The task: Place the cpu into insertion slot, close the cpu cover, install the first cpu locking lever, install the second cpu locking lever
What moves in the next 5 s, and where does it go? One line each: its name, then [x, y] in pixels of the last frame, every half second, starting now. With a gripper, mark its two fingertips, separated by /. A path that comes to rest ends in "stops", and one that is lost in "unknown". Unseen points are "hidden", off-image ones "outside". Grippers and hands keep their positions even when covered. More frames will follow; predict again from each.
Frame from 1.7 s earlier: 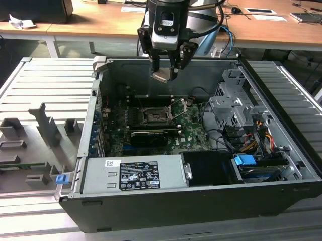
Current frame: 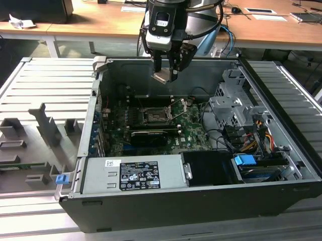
silver square CPU: [163, 76] [163, 76] [163, 77] [163, 77] [164, 78] [164, 79] [164, 80] [164, 81] [164, 82] stops
gripper: [172, 82]/[159, 74] [172, 82]/[159, 74] [172, 83]/[160, 74] [172, 84]/[160, 75] [172, 84]/[161, 75] [172, 85]/[161, 76] [171, 86]/[161, 76] [171, 88]/[161, 78] [171, 89]/[162, 79] stops

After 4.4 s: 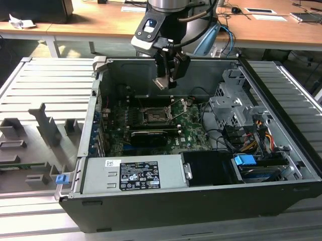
silver square CPU: [164, 82] [164, 84] [164, 85] [164, 89] [164, 92] [163, 95] [163, 98] [163, 99] [159, 101] [157, 102] [157, 103]
gripper: [171, 89]/[162, 80] [170, 91]/[163, 80] [170, 93]/[164, 82] [169, 96]/[164, 86] [168, 99]/[165, 89] [167, 102]/[165, 92] [167, 106]/[164, 95] [166, 108]/[164, 97] [161, 109]/[159, 98] [160, 110]/[158, 99] [159, 111]/[157, 101]

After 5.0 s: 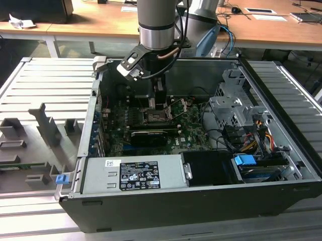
silver square CPU: [157, 103] [157, 107] [156, 109] [156, 111] [156, 112] stops
gripper: [159, 111]/[157, 101] [159, 114]/[157, 104] [158, 117]/[156, 106] [158, 119]/[156, 108] [157, 120]/[156, 110] [157, 120]/[155, 110] stops

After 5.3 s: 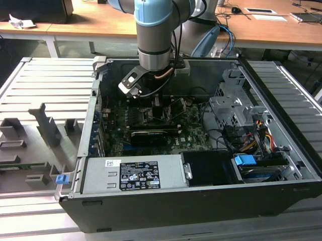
gripper: [157, 122]/[156, 112] [157, 123]/[156, 111] [157, 123]/[156, 111] [157, 120]/[156, 112] [157, 116]/[156, 115] [156, 115]/[156, 115] [157, 114]/[157, 114] [157, 114]/[157, 114] [158, 114]/[158, 114] [158, 113]/[158, 113] [158, 110]/[158, 110]

